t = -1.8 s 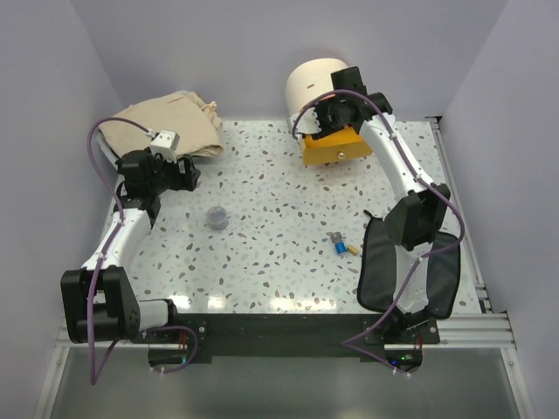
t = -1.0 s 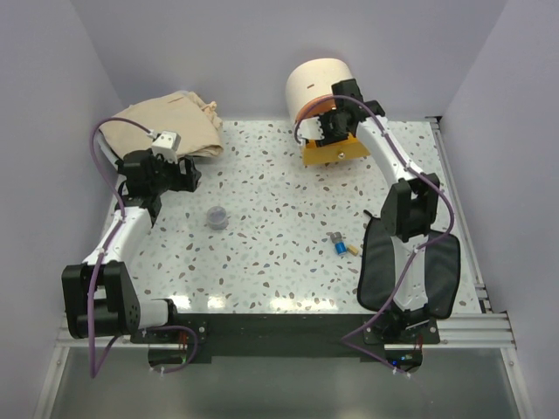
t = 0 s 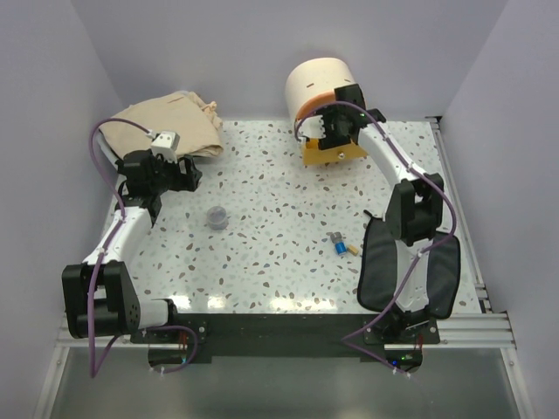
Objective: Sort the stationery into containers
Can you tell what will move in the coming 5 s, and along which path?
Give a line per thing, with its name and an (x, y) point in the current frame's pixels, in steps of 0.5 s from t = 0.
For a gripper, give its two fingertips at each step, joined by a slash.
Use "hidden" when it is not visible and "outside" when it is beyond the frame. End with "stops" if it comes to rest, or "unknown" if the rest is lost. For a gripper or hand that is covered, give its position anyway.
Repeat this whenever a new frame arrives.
pink-capped tube: hidden (325, 127) hidden (335, 140) stops
small clear round jar: (217, 217) (217, 217) (217, 217) (217, 217) (217, 217) (217, 217) (217, 217) (237, 177) hidden hidden hidden
robot's left gripper: (177, 169)/(200, 173) (178, 169)/(201, 174) (166, 174)/(191, 186) (133, 196)/(165, 197) (130, 198)/(162, 197) (130, 198)/(162, 196) (131, 198)/(163, 197) (139, 194)/(168, 194) (158, 158)/(183, 160) (172, 150)/(196, 153) (175, 153)/(199, 157)
robot's right gripper: (336, 135)/(332, 114) (340, 110)/(343, 83) (304, 147)/(307, 118) (235, 214)/(231, 189) (218, 228)/(213, 202) (218, 226)/(214, 200) (218, 226)/(215, 208) (227, 192)/(227, 175) (301, 113)/(310, 95) (309, 133)/(317, 117) (307, 137)/(315, 122)

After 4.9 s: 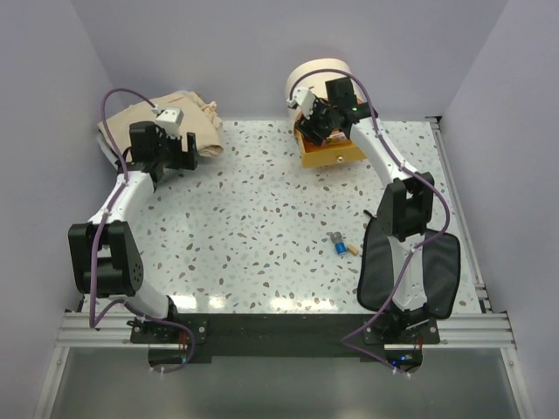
yellow drawer: (335, 141) (335, 141) (335, 141) (335, 141) (335, 141) (335, 141) (335, 141) (335, 141) (331, 135) (327, 131) (327, 129)
robot's left gripper: (175, 152)/(199, 156) (176, 150)/(200, 154) (180, 153)/(203, 157) (180, 153)/(204, 157) (180, 151)/(204, 155) (185, 150)/(208, 155) (195, 148)/(217, 153) (213, 146)/(234, 152) (218, 147)/(239, 154) (224, 151)/(245, 159) (227, 152)/(248, 161)
robot's right gripper: (307, 138)/(315, 123) (309, 135)/(316, 121) (315, 141)/(322, 125) (311, 133)/(318, 118) (310, 140)/(318, 127) (310, 129)/(323, 111) (338, 134)/(338, 134) (333, 156)/(333, 156) (328, 147)/(328, 147) (314, 142)/(314, 142) (316, 142)/(316, 142)

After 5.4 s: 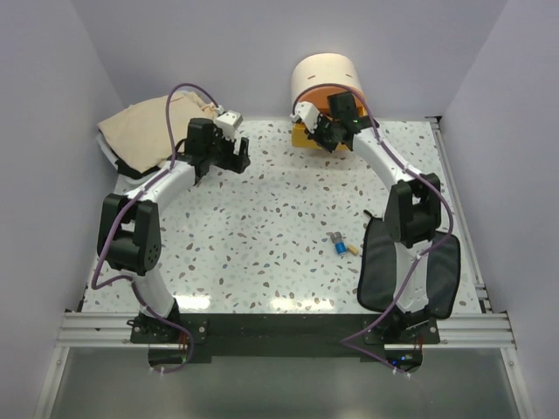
pink-capped tube: hidden (333, 131) (331, 129) (333, 124) (330, 117) hidden hidden hidden hidden hidden hidden
robot's left gripper: (228, 153)/(249, 162) (229, 154)/(250, 163) (231, 154)/(251, 163) (233, 156)/(253, 165) (237, 159)/(257, 168) (237, 159)/(258, 169) (237, 158)/(258, 169) (240, 153)/(262, 164) (246, 111)/(270, 120) (252, 106)/(276, 109) (257, 103)/(276, 94)
robot's right gripper: (320, 142)/(320, 142) (361, 127)/(361, 127) (357, 142)/(357, 142) (352, 140)/(352, 140) (348, 125)/(348, 125) (332, 123)/(332, 123) (328, 120)/(328, 120) (329, 117)/(329, 117) (376, 97)/(397, 94) (370, 117)/(389, 125) (366, 103)/(384, 114)

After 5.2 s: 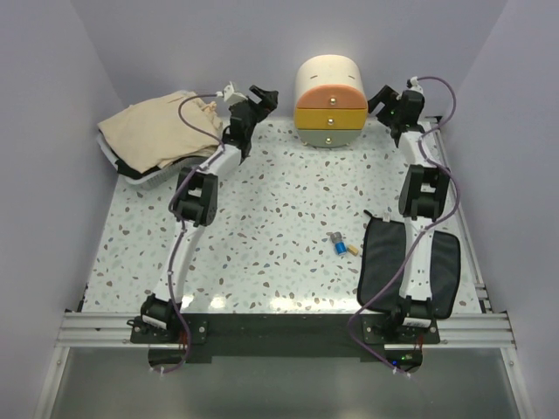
cream rounded drawer cabinet: (329, 101) (327, 101) (323, 101) (319, 101) (311, 100) (310, 100) (311, 102) (330, 104) stops
yellow drawer: (330, 120) (328, 120) (323, 120) (319, 120) (311, 119) (310, 120) (312, 122) (332, 122) (336, 122) (335, 123) (331, 125)
orange drawer: (331, 98) (328, 98) (324, 98) (320, 98) (312, 97) (311, 98) (312, 101) (333, 100) (337, 101) (337, 102) (332, 104)
robot's left gripper: (261, 105)/(276, 92) (277, 119)/(287, 103) (275, 113)/(285, 98) (274, 107)/(285, 94) (277, 94)/(288, 83) (276, 96)/(287, 84) (272, 102)/(282, 90) (291, 119)/(301, 107) (280, 124)/(294, 118) (273, 96)/(293, 108) (256, 99)/(280, 106)
robot's right gripper: (364, 104)/(381, 116) (354, 109)/(369, 122) (348, 105)/(361, 117) (343, 112)/(355, 124) (335, 112)/(347, 125) (337, 104)/(350, 116) (329, 83)/(341, 93) (265, 94)/(277, 95) (295, 80)/(307, 81) (362, 62)/(383, 68) (375, 97)/(397, 108)

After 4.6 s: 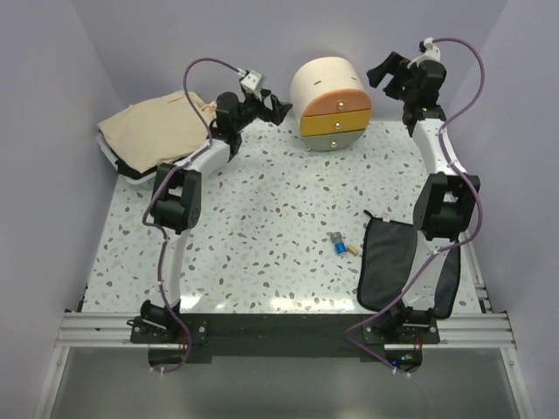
cream rounded drawer cabinet: (331, 104) (327, 105) (322, 107) (316, 112) (310, 118) stops
yellow drawer: (335, 123) (329, 126) (322, 129) (316, 135) (310, 140) stops
orange drawer: (337, 102) (330, 105) (323, 108) (317, 114) (311, 119) stops
robot's left gripper: (271, 92)/(292, 104) (257, 106)/(280, 112) (265, 109)/(288, 115) (257, 117)/(280, 122) (252, 124)/(275, 128) (243, 118)/(270, 124) (214, 127)/(244, 134) (196, 136)/(228, 141) (190, 141)/(222, 146) stops
robot's right gripper: (368, 73)/(390, 82) (371, 103)/(393, 113) (352, 112)/(372, 120) (341, 121)/(359, 129) (341, 112)/(359, 120) (353, 115)/(376, 123) (312, 142)/(334, 140) (303, 129)/(320, 129) (300, 133)/(316, 132) (306, 121)/(321, 120) (304, 127)/(318, 126)

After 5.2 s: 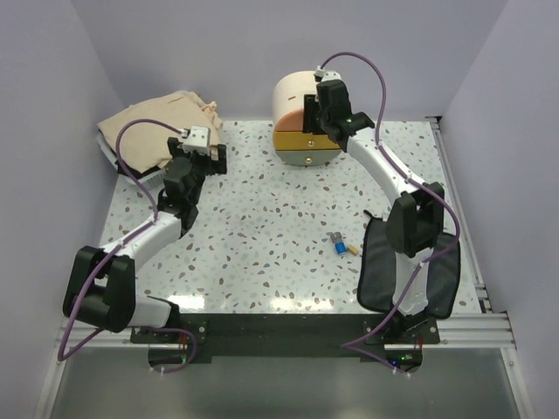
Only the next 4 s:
orange drawer: (311, 120) (311, 120) (311, 125) (315, 133) stops
robot's right gripper: (306, 124)/(319, 124) (309, 123)/(318, 123) (311, 127)/(314, 127) (310, 144)/(326, 142) (327, 194)/(349, 185) (334, 239)/(354, 230) (329, 242)/(346, 233) (332, 237)/(336, 235) (324, 149)/(328, 140)

